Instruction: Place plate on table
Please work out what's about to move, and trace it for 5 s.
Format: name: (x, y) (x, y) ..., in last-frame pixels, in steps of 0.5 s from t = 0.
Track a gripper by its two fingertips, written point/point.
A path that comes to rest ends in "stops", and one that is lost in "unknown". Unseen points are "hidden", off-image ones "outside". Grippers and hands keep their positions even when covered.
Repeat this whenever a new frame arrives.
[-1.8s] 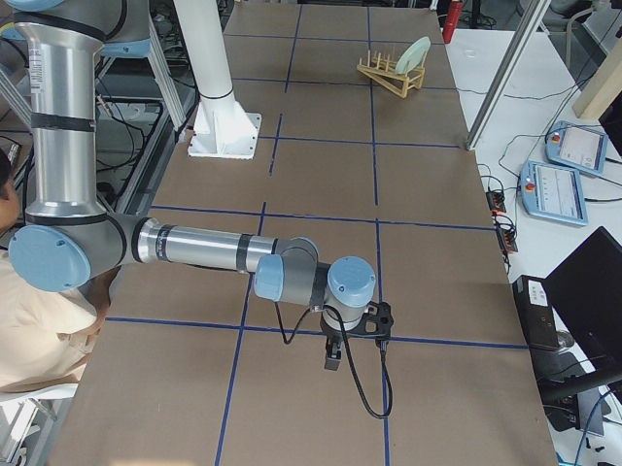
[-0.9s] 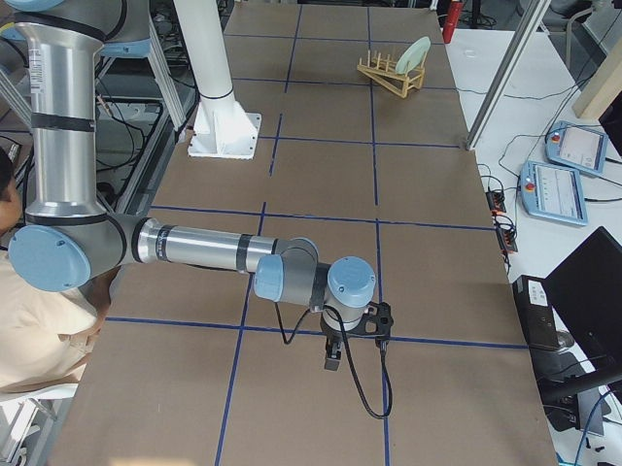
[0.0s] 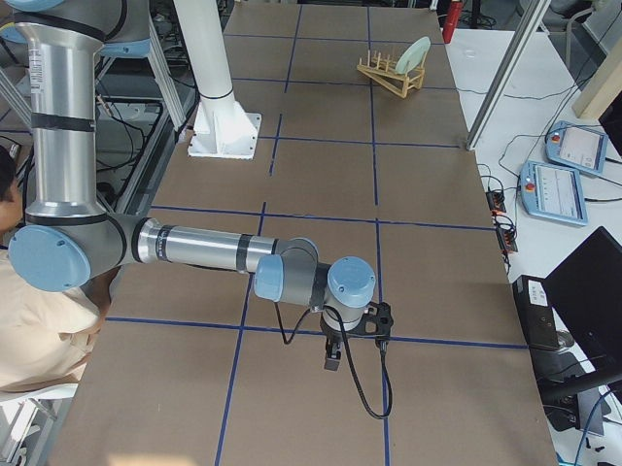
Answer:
pale green plate: (413, 55) (413, 55) (413, 55) (413, 55) (413, 55) (413, 55) (414, 54) (416, 51) (414, 45) (401, 42) (373, 64)
robot's left gripper: outside (394, 7)/(404, 1) (404, 36)/(418, 24) (403, 49)/(417, 40) (409, 49)/(422, 41) (415, 47)/(425, 42) (418, 47)/(425, 42) (426, 38)/(427, 37) (430, 19)/(431, 19) (410, 35)/(410, 35) (372, 77)/(372, 77)

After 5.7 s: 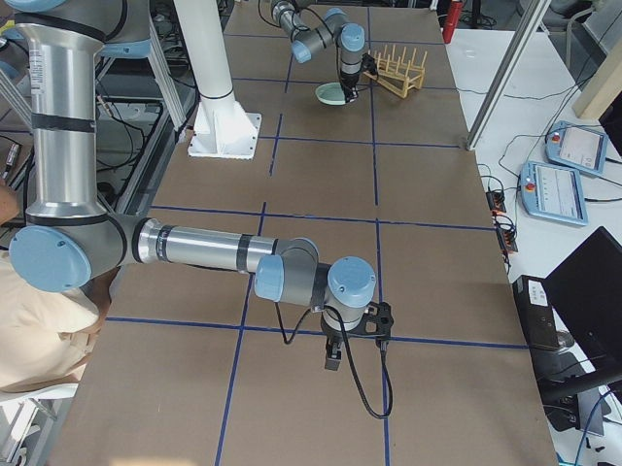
robot's left gripper: (339, 110)/(339, 111) (335, 114)/(337, 117) (350, 86)/(355, 97) (378, 33)/(377, 44) outside/(370, 5) outside stops

